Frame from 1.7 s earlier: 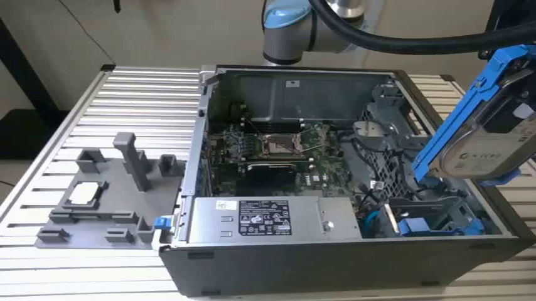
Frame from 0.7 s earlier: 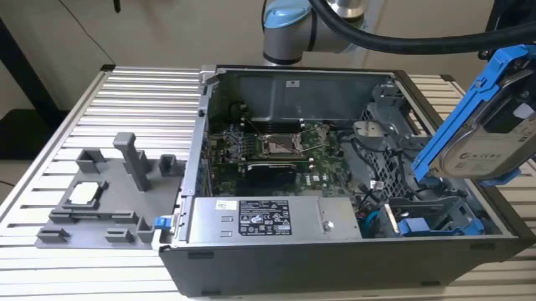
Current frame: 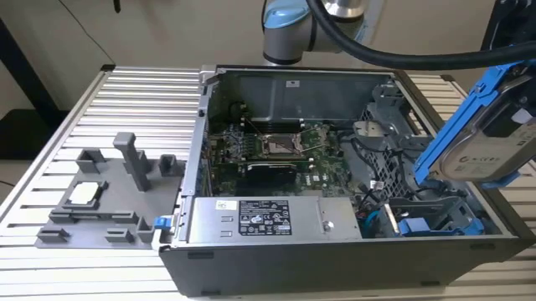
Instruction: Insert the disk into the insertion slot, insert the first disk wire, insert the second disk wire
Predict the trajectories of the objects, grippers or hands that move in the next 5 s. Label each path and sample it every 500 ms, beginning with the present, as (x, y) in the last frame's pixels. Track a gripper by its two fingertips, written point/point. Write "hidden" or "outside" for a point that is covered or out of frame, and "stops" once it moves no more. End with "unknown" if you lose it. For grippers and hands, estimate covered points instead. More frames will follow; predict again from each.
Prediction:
hard disk in blue caddy: (502, 125) (502, 127) (502, 128) (502, 129) (502, 130) (501, 131) (500, 134) (497, 138) (493, 142) (490, 147) (485, 154)
gripper: (479, 116)/(494, 131) (481, 119)/(496, 135) (480, 122)/(495, 137) (480, 123)/(494, 139) (479, 125)/(493, 140) (478, 126)/(493, 141) (478, 126)/(492, 141) (476, 128)/(490, 144) (471, 134)/(484, 149) (465, 139)/(478, 155) (461, 145)/(473, 161)

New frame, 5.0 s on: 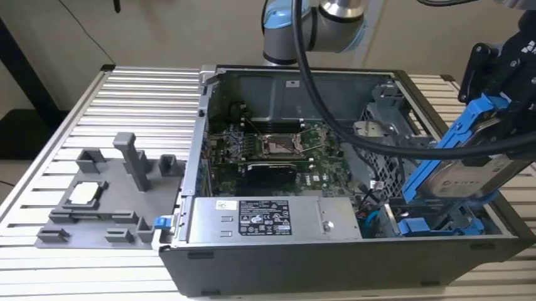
hard disk in blue caddy: (485, 154) (480, 160) (476, 165) (471, 170) (466, 175) (463, 179) (459, 183) (455, 189) (451, 193) (448, 196) (444, 202)
gripper: (461, 145)/(473, 161) (456, 151)/(468, 166) (452, 156)/(463, 171) (448, 161)/(459, 177) (444, 166)/(455, 181) (441, 171)/(451, 186) (437, 175)/(447, 190) (433, 179)/(442, 194) (429, 183)/(438, 198) (425, 187)/(434, 202) (425, 188)/(434, 203)

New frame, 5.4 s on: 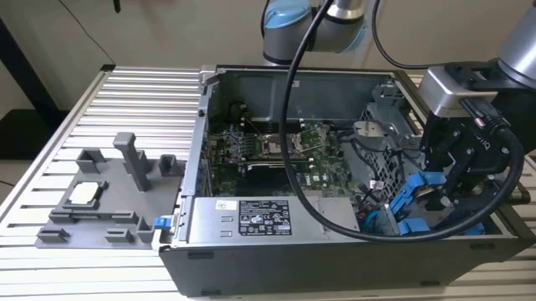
hard disk in blue caddy: (438, 211) (438, 211) (435, 214) (424, 225) (417, 232) stops
gripper: (425, 187)/(434, 204) (424, 184)/(436, 205) (425, 184)/(437, 204) (423, 179)/(441, 208) (429, 170)/(448, 200) (436, 161)/(456, 191) (436, 161)/(457, 190) (441, 158)/(461, 187) (445, 155)/(465, 185) stops

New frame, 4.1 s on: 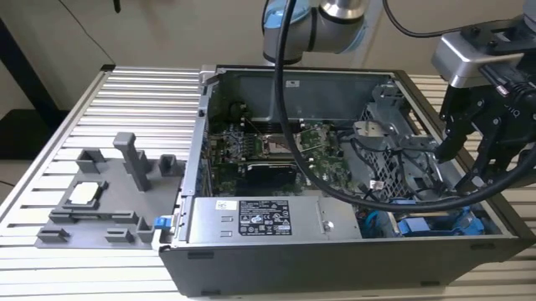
gripper: (445, 155)/(465, 185) (445, 156)/(465, 185) (445, 156)/(465, 185) (445, 155)/(465, 185) (443, 153)/(463, 183) (443, 149)/(462, 178) (443, 149)/(464, 178) (441, 150)/(462, 179) (443, 149)/(464, 177) stops

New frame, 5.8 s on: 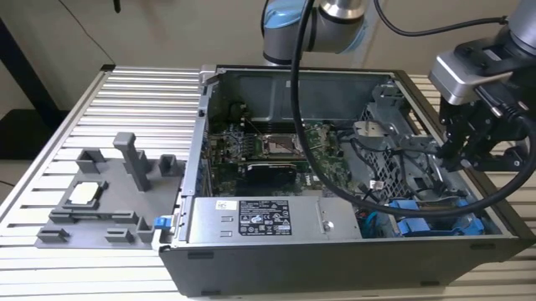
gripper: (444, 151)/(457, 169) (447, 156)/(451, 162) (447, 156)/(452, 162) (449, 158)/(454, 163) (453, 161)/(458, 167) (455, 165)/(460, 171) (453, 169)/(458, 174) (450, 171)/(454, 177) (447, 174)/(451, 179) (445, 177)/(449, 183) (445, 180)/(449, 185)

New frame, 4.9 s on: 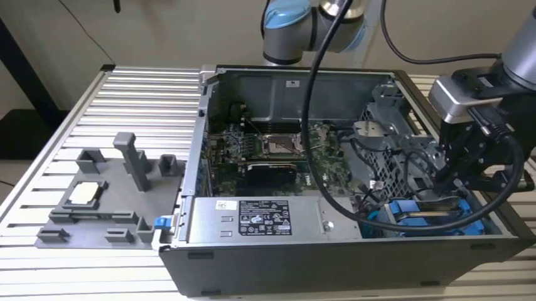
gripper: (445, 179)/(448, 185) (445, 180)/(449, 186) (445, 182)/(448, 187) (446, 187)/(449, 193) (445, 190)/(449, 196) (444, 192)/(448, 197) (444, 193)/(447, 198) stops

